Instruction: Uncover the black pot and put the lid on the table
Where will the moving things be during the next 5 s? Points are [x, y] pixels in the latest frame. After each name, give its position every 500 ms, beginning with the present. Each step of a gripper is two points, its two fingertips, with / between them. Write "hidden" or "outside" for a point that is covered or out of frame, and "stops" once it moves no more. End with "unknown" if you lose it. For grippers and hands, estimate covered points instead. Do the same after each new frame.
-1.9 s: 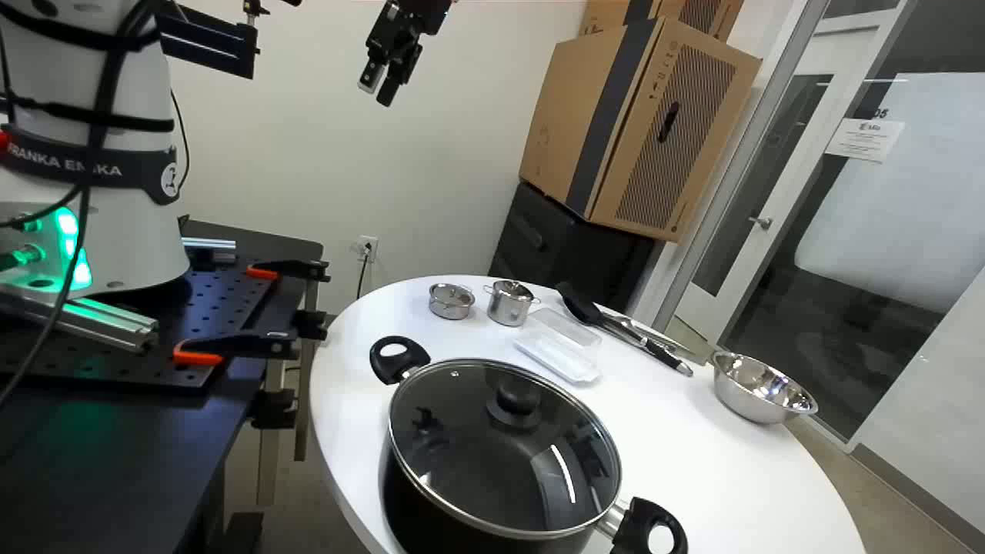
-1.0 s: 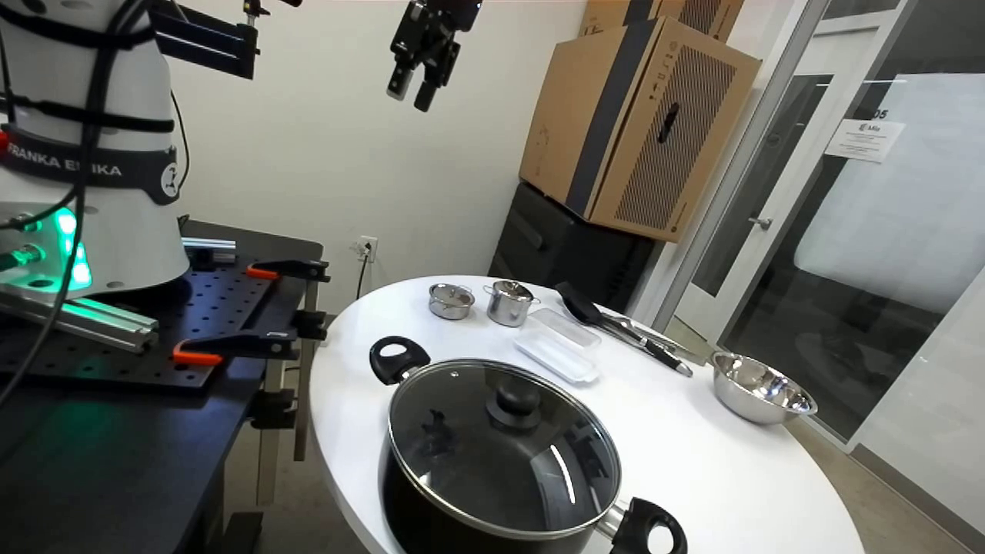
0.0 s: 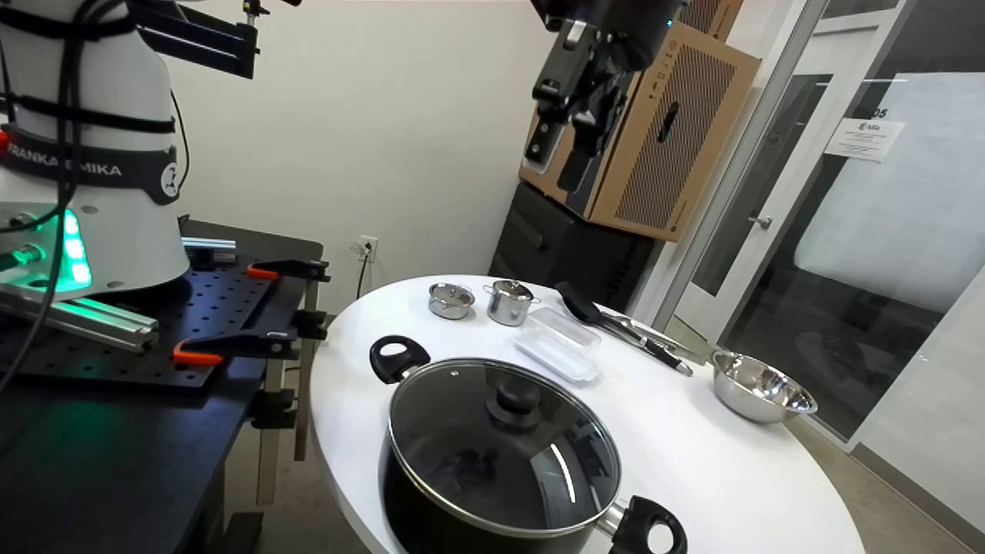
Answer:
gripper: [536, 172]/[566, 192] [537, 183]/[567, 201] [527, 229]/[563, 241] [514, 306]/[554, 303] [511, 355]/[546, 345] [506, 380]/[542, 369] [503, 393]/[538, 381] [503, 396]/[536, 385] [499, 402]/[532, 391] [500, 406]/[524, 397] [509, 406]/[525, 400]

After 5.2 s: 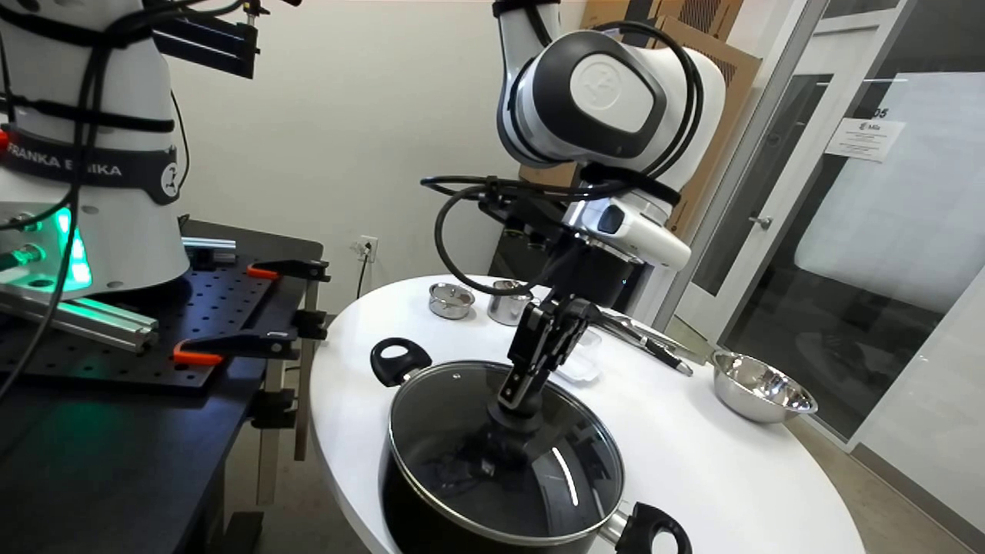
glass pot lid with black knob: [508, 451] [536, 400] [537, 348] [496, 328] [464, 311] [453, 307] [449, 307] [450, 311] [459, 320] [461, 331] [459, 342]
gripper: [509, 406]/[526, 400] [542, 356]/[559, 351] [539, 309]/[554, 308] [505, 296]/[516, 295] [469, 284]/[476, 284] [455, 271]/[460, 271] [450, 279]/[454, 278] [461, 285]/[466, 283] [467, 298]/[472, 296] [470, 308]/[474, 305] [469, 320]/[473, 316]

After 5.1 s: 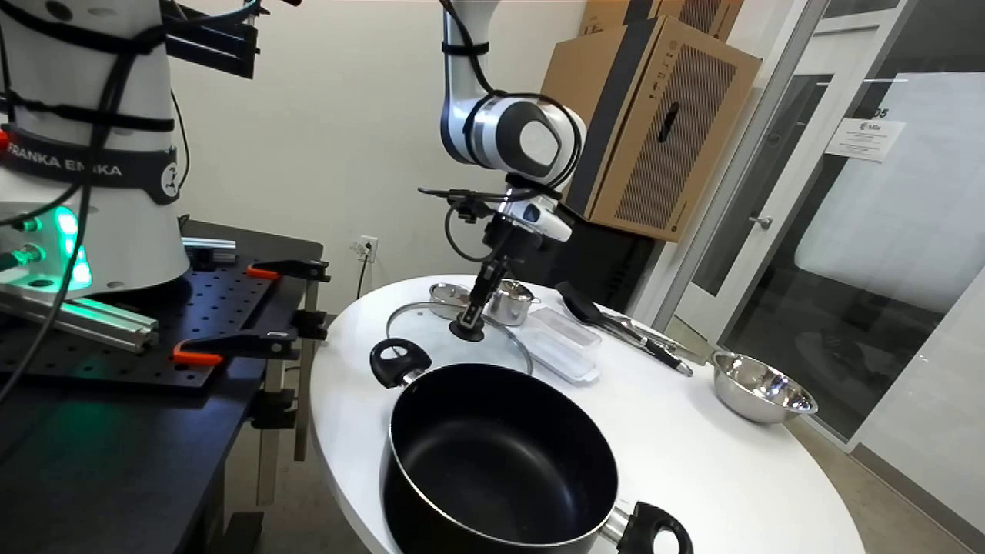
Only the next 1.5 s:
glass pot lid with black knob: [459, 345] [458, 352] [457, 359] [456, 366]

